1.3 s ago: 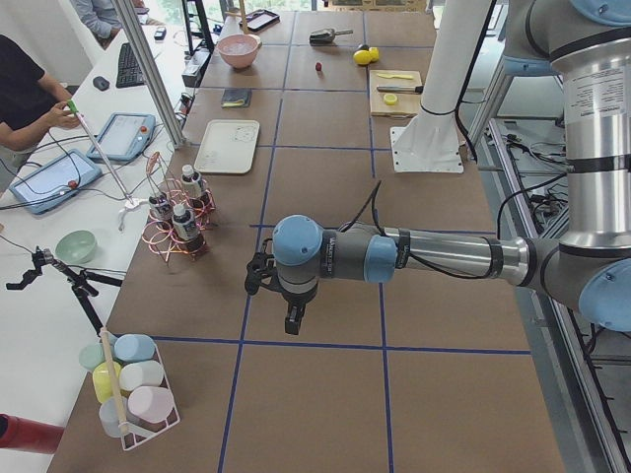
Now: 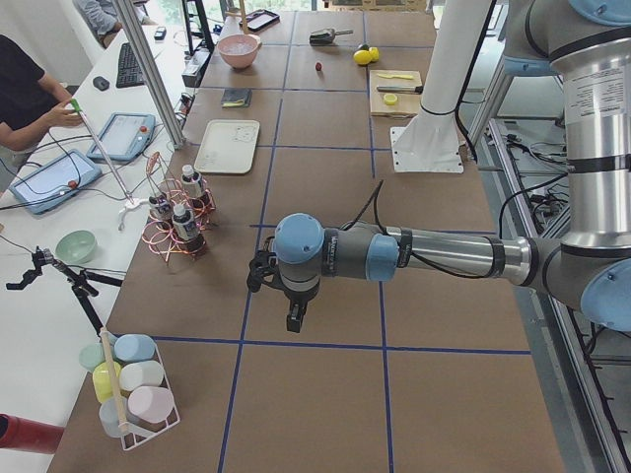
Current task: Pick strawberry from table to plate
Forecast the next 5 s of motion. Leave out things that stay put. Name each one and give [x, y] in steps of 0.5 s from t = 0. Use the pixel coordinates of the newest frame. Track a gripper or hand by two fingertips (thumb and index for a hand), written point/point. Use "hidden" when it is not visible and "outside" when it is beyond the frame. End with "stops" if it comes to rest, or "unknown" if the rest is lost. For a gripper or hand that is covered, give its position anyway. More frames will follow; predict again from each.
blue plate: hidden hidden hidden [305, 240] [304, 240] [304, 240] [306, 213] [310, 167] [316, 143] stops
left gripper: [293, 332]/[295, 327] [291, 321]/[293, 315] [289, 309]/[291, 304] [288, 299]/[290, 293] [289, 292]/[291, 286] [290, 286]/[292, 280] [293, 251]/[294, 245] [298, 195]/[299, 190] [307, 164]/[308, 159] stops
background person's right hand: [144, 20]/[155, 24] [146, 16]/[157, 18] [149, 12]/[159, 13] [151, 9]/[160, 9] [149, 11]/[159, 11] stops

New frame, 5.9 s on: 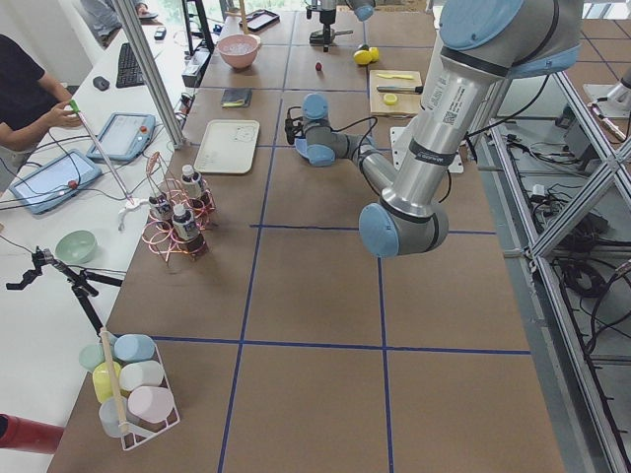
left gripper: [309, 156]/[310, 151] [309, 156]/[310, 151] [309, 156]/[310, 151] [309, 156]/[310, 151] [309, 156]/[310, 151] [309, 157]/[310, 152] [309, 165]/[310, 160] [309, 185]/[310, 180] [308, 192]/[309, 187] stops
right gripper: [325, 52]/[325, 48] [323, 59]/[323, 55] [321, 65]/[321, 61] [318, 71]/[318, 66] [318, 70]/[318, 66] [318, 74]/[319, 70] [321, 89]/[322, 85] [327, 115]/[328, 111] [325, 127]/[326, 123] [322, 136]/[323, 132] [322, 138]/[323, 134]

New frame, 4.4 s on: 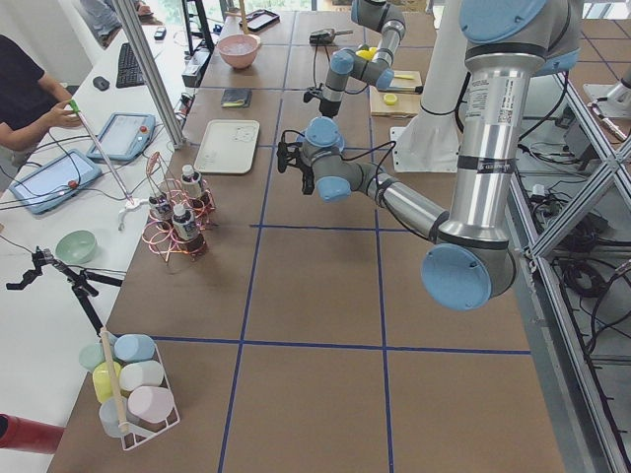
left gripper: [307, 195]/[308, 190] [307, 196]/[308, 191] [307, 196]/[308, 191] [304, 207]/[306, 202] [301, 221]/[303, 216] [295, 251]/[297, 246] [285, 300]/[287, 295] [276, 342]/[278, 337] stops
right gripper: [322, 136]/[323, 132] [322, 138]/[323, 134] [322, 140]/[323, 135] [319, 125]/[320, 120] [316, 103]/[316, 98] [314, 77]/[314, 72] [317, 44]/[317, 41] [319, 17]/[319, 14] stops
background person's right hand: [145, 11]/[153, 13] [146, 12]/[155, 14] [148, 13]/[156, 15] [137, 22]/[142, 24] [121, 32]/[121, 36] [109, 42]/[106, 47] [105, 50]/[101, 56] [100, 57]/[96, 64] [98, 57]/[92, 63] [95, 57]/[88, 63] [90, 56]/[82, 61]

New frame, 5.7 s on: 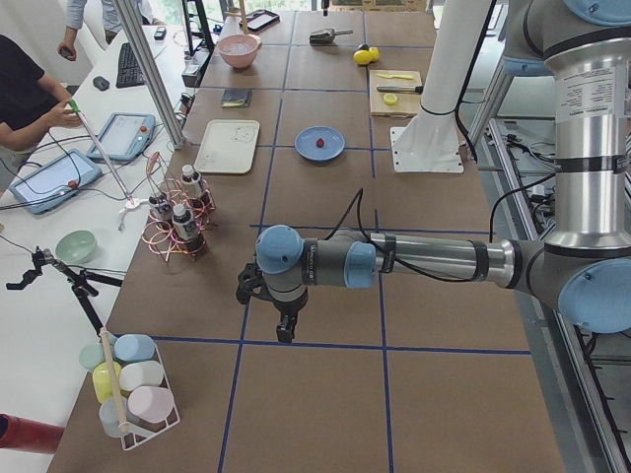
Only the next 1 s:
background person's right hand: [74, 53]/[65, 57] [62, 43]/[61, 49] [53, 36]/[58, 43]

